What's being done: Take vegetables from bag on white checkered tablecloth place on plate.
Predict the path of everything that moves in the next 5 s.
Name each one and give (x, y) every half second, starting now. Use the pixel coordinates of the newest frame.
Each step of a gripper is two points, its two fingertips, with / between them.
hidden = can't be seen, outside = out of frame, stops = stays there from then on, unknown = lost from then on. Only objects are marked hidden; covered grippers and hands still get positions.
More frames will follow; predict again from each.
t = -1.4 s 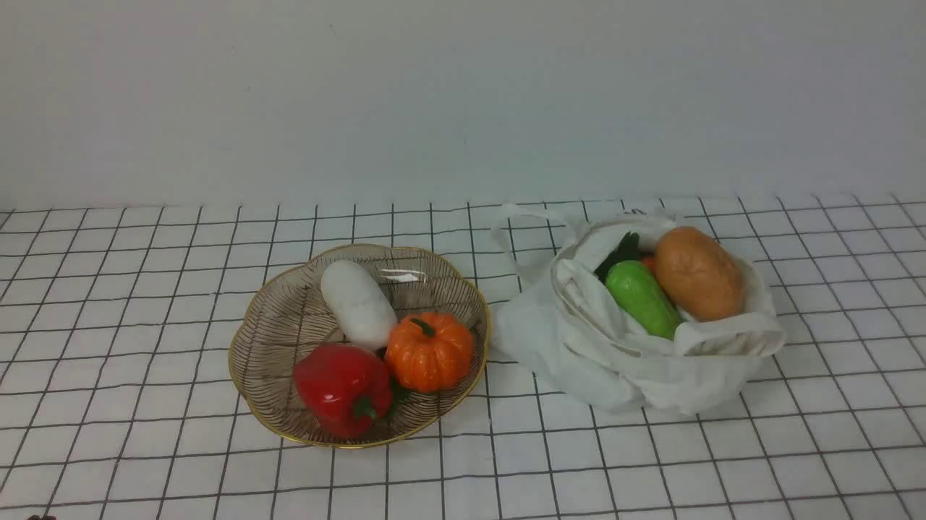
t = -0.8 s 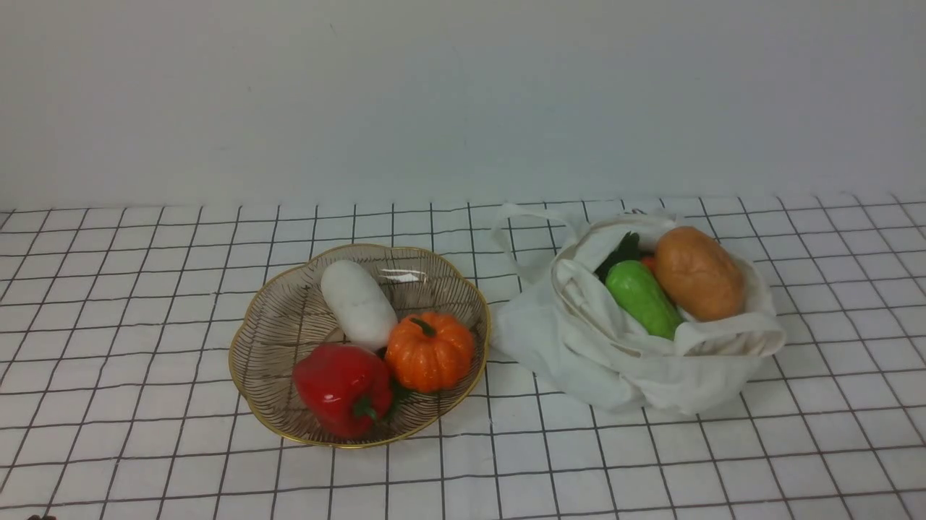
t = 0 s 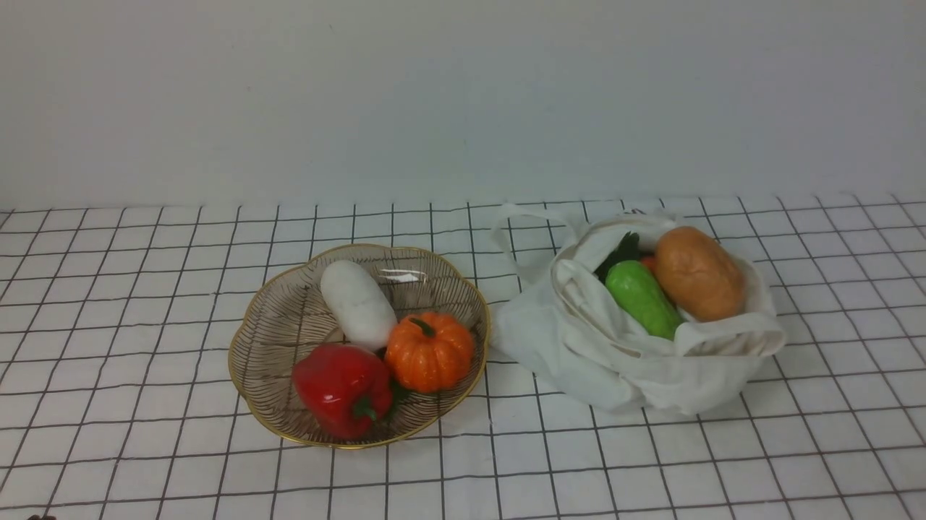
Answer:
brown potato: (699, 273) (699, 273) (699, 273) (701, 276) (704, 279) (648, 231) (568, 221) (493, 253) (417, 284) (402, 290) (402, 290)
robot's right gripper: outside outside (859, 208)/(860, 208) (708, 223)/(746, 205) (657, 273)/(715, 246) (658, 201)/(710, 187) (419, 239)/(467, 207) (378, 272)/(420, 244) (375, 274)/(425, 238) (536, 151)/(575, 131) outside

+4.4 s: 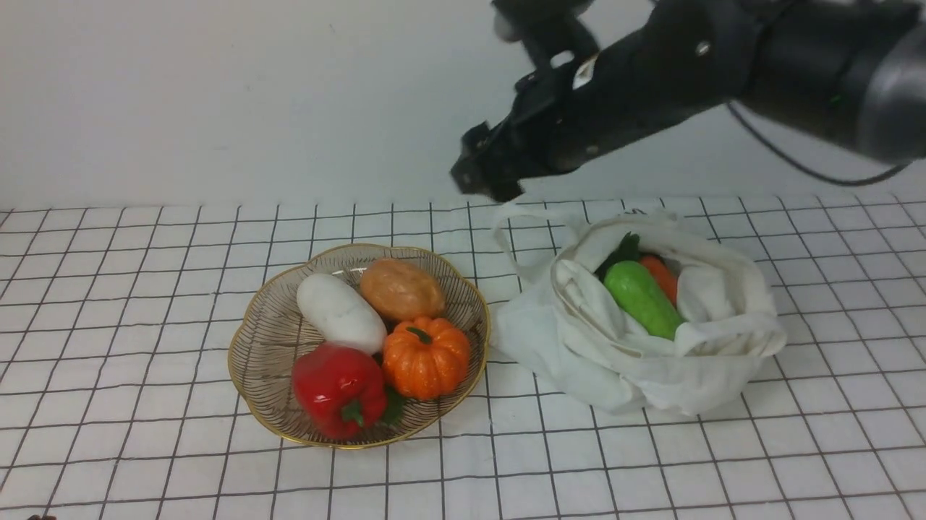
robot's right gripper: (467, 179)/(515, 151) (865, 26)/(865, 26) outside outside outside outside outside outside outside stops

